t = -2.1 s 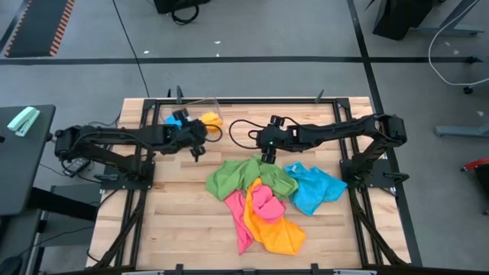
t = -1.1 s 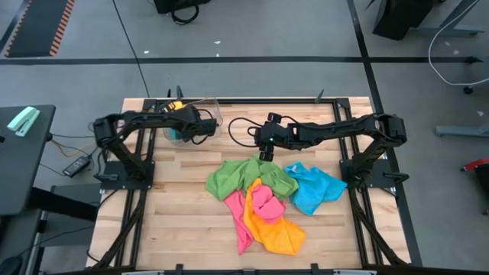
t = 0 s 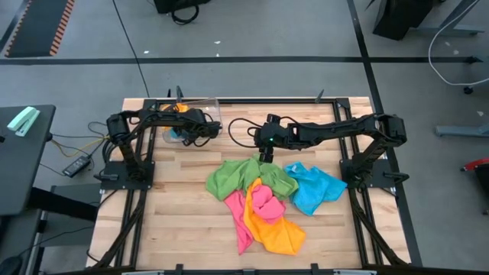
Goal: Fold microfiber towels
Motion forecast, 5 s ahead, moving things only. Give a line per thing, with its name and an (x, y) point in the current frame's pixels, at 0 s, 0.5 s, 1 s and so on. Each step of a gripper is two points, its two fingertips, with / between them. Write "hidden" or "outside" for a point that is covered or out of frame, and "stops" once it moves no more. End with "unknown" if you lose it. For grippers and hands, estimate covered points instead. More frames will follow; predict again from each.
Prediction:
folded yellow towel: (176, 117) (176, 118) (177, 122) (178, 126) stops
robot's left gripper: (171, 120)/(173, 123) (170, 119)/(174, 125) (173, 121)/(177, 130) (173, 130)/(177, 138) (181, 126)/(185, 133) (177, 130)/(179, 135) (176, 130)/(178, 134) (192, 133)/(193, 136) (203, 158)/(204, 161) (209, 173)/(209, 176) (218, 169)/(219, 172)
robot's right gripper: (256, 143)/(258, 131) (256, 143)/(258, 131) (256, 143)/(258, 132) (257, 143)/(259, 132) (258, 144)/(260, 133) (257, 144)/(260, 133) (257, 143)/(260, 133) (257, 155)/(258, 143) (252, 175)/(250, 164) (246, 183)/(245, 171) (249, 191)/(249, 178)

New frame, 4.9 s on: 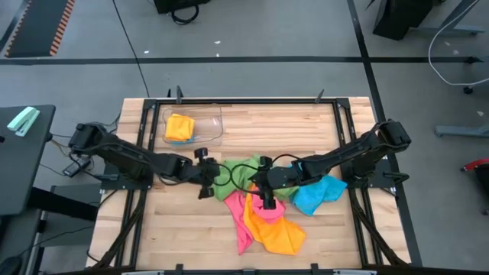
robot's left gripper: (218, 170)/(218, 173) (221, 163)/(223, 171) (221, 164)/(222, 166) (226, 169)/(226, 170) (236, 175)/(236, 175) (236, 175)/(236, 176) (231, 173)/(231, 174) (227, 171)/(227, 172) stops
robot's right gripper: (249, 191)/(248, 179) (251, 193)/(251, 181) (251, 192)/(252, 179) (247, 190)/(246, 177) (244, 185)/(243, 172) (250, 173)/(250, 161) (250, 188)/(249, 177) (247, 189)/(246, 177) (246, 189)/(245, 179) (246, 182)/(246, 182) (245, 171)/(245, 171)

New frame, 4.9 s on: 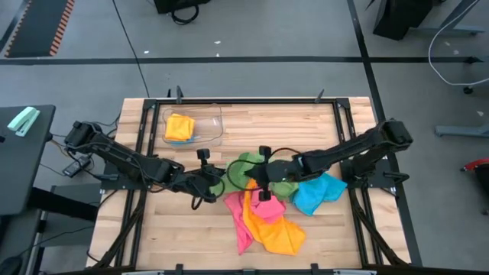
green microfiber towel: (235, 173) (238, 168) (239, 189) (241, 204) (243, 203) (244, 202) (243, 201) (243, 201) stops
robot's left gripper: (227, 169)/(227, 171) (220, 157)/(220, 158) (208, 179)/(208, 180) (209, 195)/(209, 196) (224, 171)/(224, 173) (228, 175)/(228, 176) (229, 175)/(230, 176) (230, 175)/(231, 176) (232, 177)/(233, 179) (233, 176)/(234, 180) (219, 175)/(220, 179)
robot's right gripper: (244, 173)/(244, 172) (251, 167)/(251, 166) (262, 189)/(262, 188) (263, 206)/(262, 205) (253, 173)/(253, 173) (241, 176)/(241, 176) (239, 172)/(239, 172) (239, 171)/(239, 171) (239, 171)/(239, 171) (241, 172)/(241, 171) (241, 168)/(241, 167)

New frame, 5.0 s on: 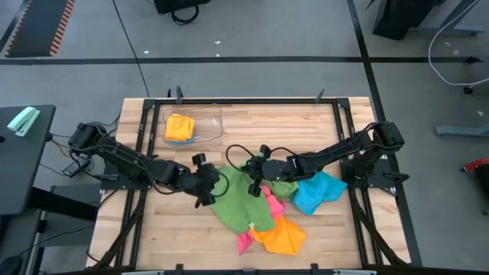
robot's left gripper: (219, 175)/(220, 179) (214, 180)/(214, 182) (213, 180)/(214, 182) (213, 183)/(213, 185) (210, 198)/(209, 204) (212, 203)/(210, 209) (219, 208)/(218, 209) (218, 208)/(217, 210) (218, 195)/(218, 196) (215, 190)/(214, 199) (210, 213)/(209, 221)
robot's right gripper: (241, 168)/(241, 167) (229, 160)/(229, 159) (223, 165)/(224, 163) (228, 171)/(231, 161) (244, 208)/(242, 197) (249, 218)/(247, 206) (247, 214)/(246, 203) (247, 215)/(246, 204) (246, 213)/(246, 201) stops

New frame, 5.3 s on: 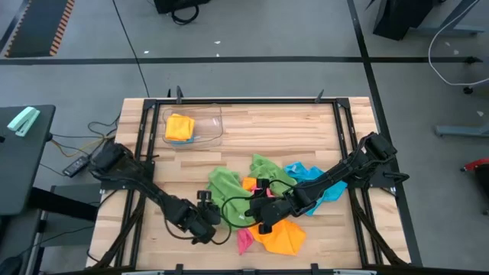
robot's left gripper: (214, 211)/(214, 219) (224, 213)/(221, 222) (223, 215)/(222, 219) (218, 231)/(218, 232) (219, 244)/(218, 246) (226, 241)/(222, 252) (244, 220)/(243, 229) (251, 219)/(250, 227) (253, 219)/(252, 227) (252, 214)/(251, 222) (250, 214)/(250, 222)
robot's right gripper: (246, 211)/(246, 200) (246, 211)/(246, 200) (246, 211)/(246, 200) (246, 211)/(246, 200) (247, 214)/(246, 202) (250, 222)/(248, 210) (259, 215)/(259, 203) (265, 210)/(264, 198) (265, 209)/(265, 197) stops

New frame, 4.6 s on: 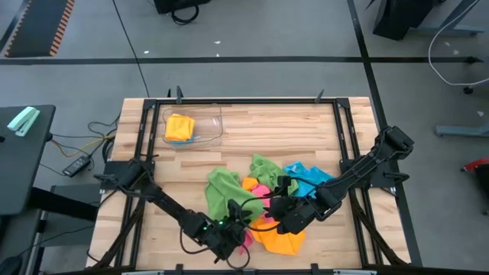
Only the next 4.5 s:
green microfiber towel: (233, 201) (233, 201) (233, 201) (231, 204) (230, 207) (227, 210) stops
robot's left gripper: (251, 213)/(251, 221) (251, 220)/(250, 227) (253, 217)/(252, 222) (251, 218)/(251, 219) (249, 221)/(249, 222) (225, 246)/(225, 246) (218, 249)/(217, 250) (217, 248)/(216, 251) (219, 245)/(217, 249) (218, 244)/(218, 245)

